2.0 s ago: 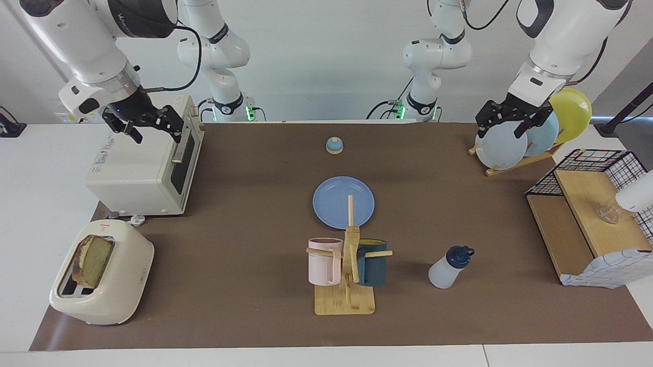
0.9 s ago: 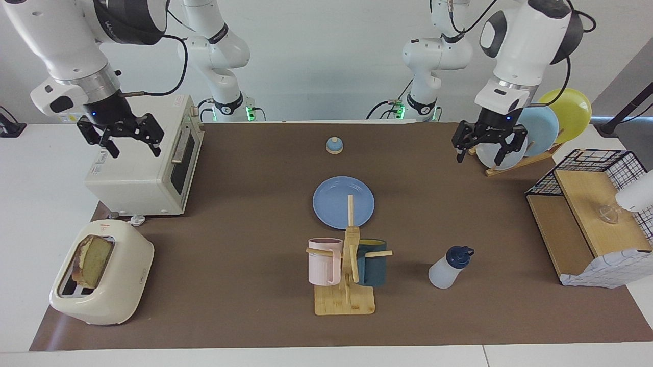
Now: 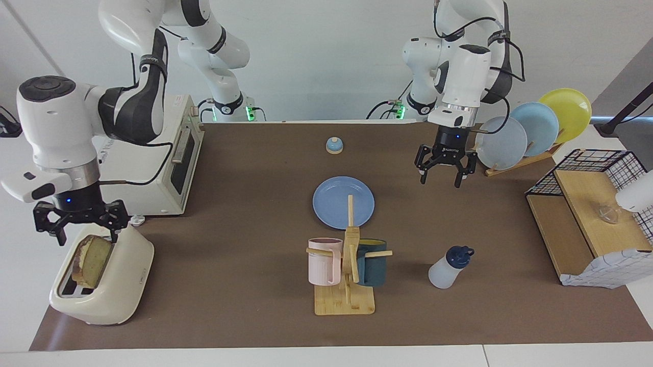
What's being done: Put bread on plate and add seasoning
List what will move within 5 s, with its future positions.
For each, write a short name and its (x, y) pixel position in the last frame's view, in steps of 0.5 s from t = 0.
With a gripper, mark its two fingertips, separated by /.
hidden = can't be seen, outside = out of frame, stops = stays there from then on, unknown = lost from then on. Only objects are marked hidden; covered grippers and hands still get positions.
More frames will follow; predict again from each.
slice of bread: (92, 263) (92, 263) (92, 263) (92, 255) (111, 220) (206, 185) (291, 175) (339, 178) (358, 193) (357, 196) (344, 194)
robot's left gripper: (425, 183)/(457, 186) (421, 201)/(452, 205) (420, 218)/(449, 221) (427, 234)/(457, 236) (425, 250)/(456, 250) (434, 263)/(464, 260) (433, 265)/(463, 263) (438, 271)/(469, 268) (435, 272)/(466, 269) (436, 273)/(466, 270) (442, 275)/(463, 273)
robot's right gripper: (65, 243)/(113, 241) (62, 248)/(104, 246) (73, 250)/(101, 249) (75, 248)/(80, 247) (91, 198)/(95, 198) (207, 161)/(210, 160) (280, 158)/(283, 157) (335, 166)/(337, 165) (355, 181)/(357, 181) (347, 186)/(349, 186) (330, 183)/(332, 183)

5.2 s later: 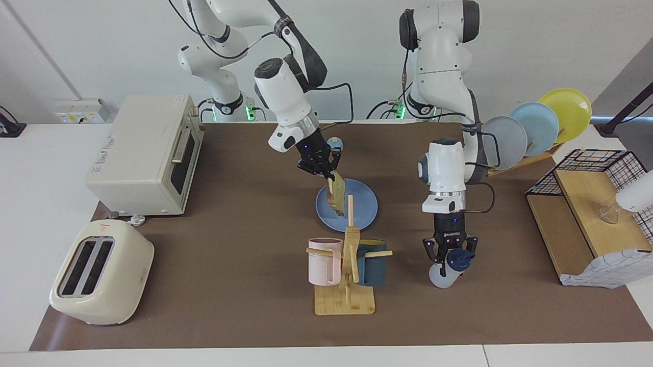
seasoning bottle with blue cap: (449, 268) (460, 268) (469, 261) (476, 236) (481, 201) (474, 171) (454, 154) (427, 141) (412, 133) (407, 131) (406, 131)
robot's left gripper: (445, 276)/(460, 275) (453, 278)/(467, 276) (468, 270)/(482, 269) (472, 247)/(488, 246) (473, 209)/(489, 211) (467, 174)/(482, 180) (445, 156)/(457, 165) (414, 141)/(421, 151) (405, 132)/(409, 143) (400, 130)/(404, 140) (399, 129)/(403, 140)
robot's right gripper: (331, 182)/(333, 181) (340, 179)/(342, 179) (337, 185)/(339, 184) (330, 188)/(333, 187) (317, 189)/(338, 184) (309, 191)/(337, 184) (312, 175)/(337, 166) (326, 136)/(343, 129) (353, 104)/(366, 99) (368, 119)/(381, 113) (375, 121)/(388, 116)

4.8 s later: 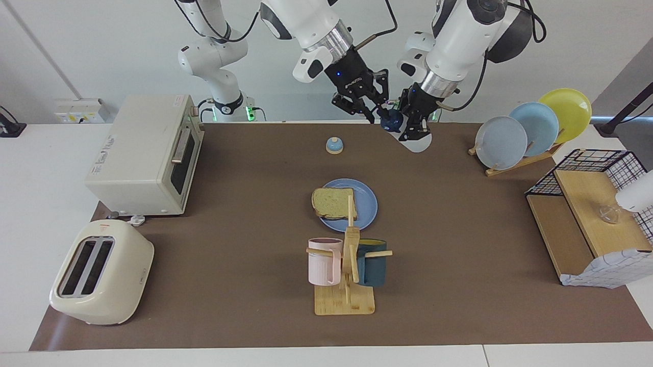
robot's right gripper: (374, 122)/(387, 117) (376, 121)/(387, 117) (378, 120)/(385, 118) (380, 120)/(381, 119) (379, 120)/(381, 120) (371, 121)/(389, 115) (375, 118)/(387, 114) (376, 115)/(383, 112) (377, 114)/(380, 112) (368, 121)/(370, 120) (364, 124)/(369, 122)

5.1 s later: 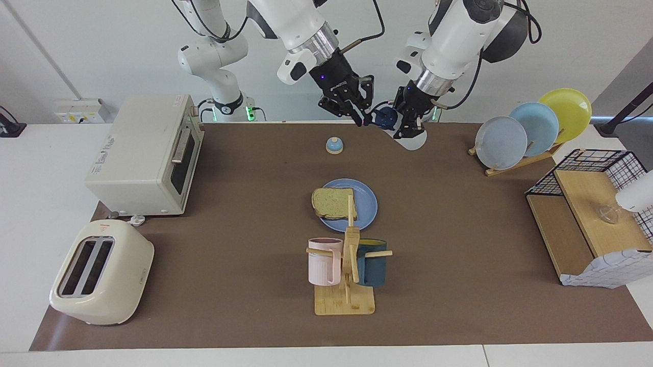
seasoning bottle with blue cap: (401, 129) (399, 129) (393, 126) (385, 123) (384, 124) (391, 124) (393, 125) (386, 131) (384, 138) (386, 145) (386, 150)
robot's left gripper: (394, 127)/(398, 138) (394, 127)/(398, 138) (384, 123)/(386, 134) (377, 122)/(379, 132) (378, 123)/(379, 132) (387, 125)/(389, 133) (389, 126)/(390, 134) (385, 135)/(386, 142) (385, 142)/(385, 149) (384, 152)/(384, 160) (387, 152)/(387, 160)
robot's right gripper: (363, 124)/(370, 122) (321, 143)/(353, 134) (234, 162)/(270, 159) (165, 147)/(205, 149) (140, 138)/(179, 142) (144, 131)/(182, 134) (146, 133)/(183, 136) (143, 136)/(180, 139) stops

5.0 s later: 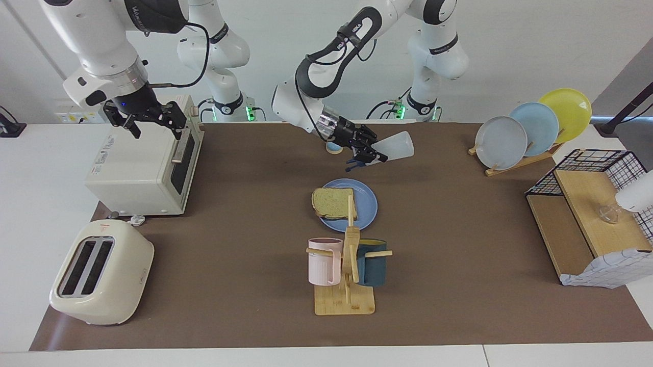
seasoning bottle with blue cap: (386, 150) (392, 152) (390, 158) (409, 167) (411, 171) (392, 166) (404, 178) (396, 179) (374, 163) (399, 176) (423, 188)
robot's left gripper: (387, 152)/(387, 160) (393, 155)/(393, 163) (392, 161)/(390, 169) (416, 173)/(415, 181) (414, 177)/(414, 185) (388, 168)/(386, 175) (405, 182)/(404, 189) (406, 187)/(405, 194) (371, 162)/(368, 169) (397, 179)/(397, 187) (425, 192)/(426, 200)

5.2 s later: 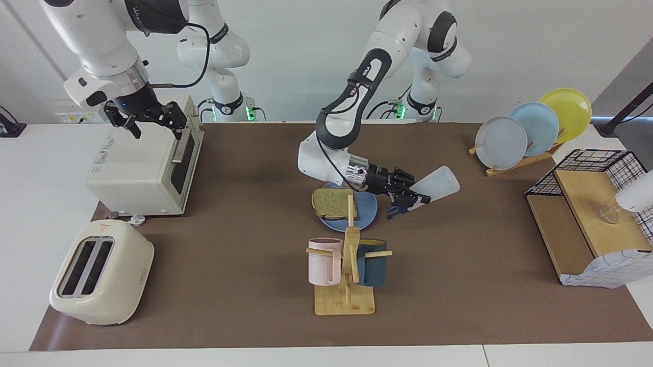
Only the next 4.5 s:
seasoning bottle with blue cap: (430, 190) (454, 177) (473, 150) (487, 130) (482, 138) (480, 155) (484, 175) (477, 190) (467, 205) (447, 226)
robot's left gripper: (430, 192)/(431, 201) (454, 181)/(457, 189) (479, 150)/(486, 157) (479, 134)/(490, 139) (471, 145)/(486, 150) (470, 163)/(487, 166) (479, 181)/(496, 184) (472, 196)/(488, 199) (463, 211)/(478, 213) (444, 232)/(458, 234)

